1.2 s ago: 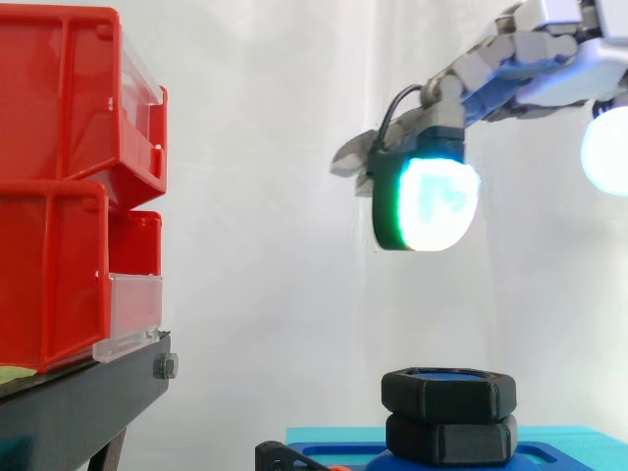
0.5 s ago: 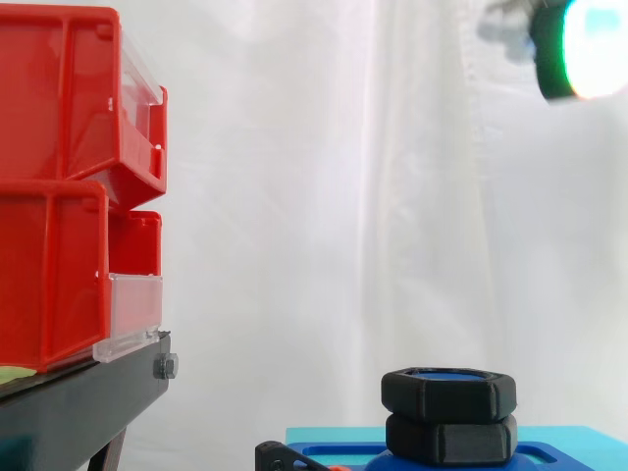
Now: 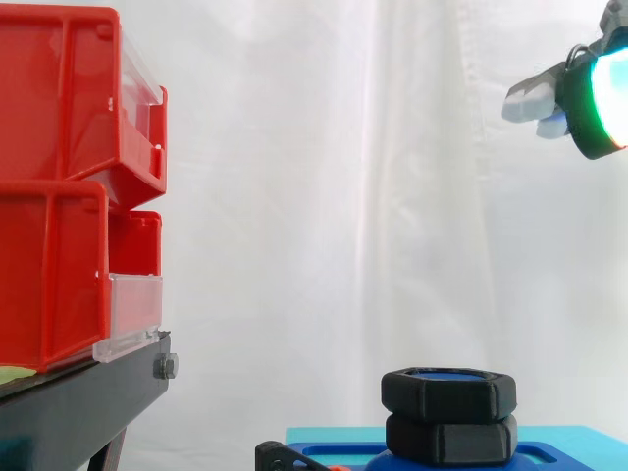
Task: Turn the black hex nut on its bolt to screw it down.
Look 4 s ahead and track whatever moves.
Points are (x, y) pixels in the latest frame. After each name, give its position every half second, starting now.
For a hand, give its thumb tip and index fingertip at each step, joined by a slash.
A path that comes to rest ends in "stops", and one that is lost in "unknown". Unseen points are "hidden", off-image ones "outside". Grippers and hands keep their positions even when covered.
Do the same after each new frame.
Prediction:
five-fingered robot hand with glowing fingertips: (626, 64)/(616, 120) (626, 59)/(577, 82) (626, 64)/(559, 85) stops

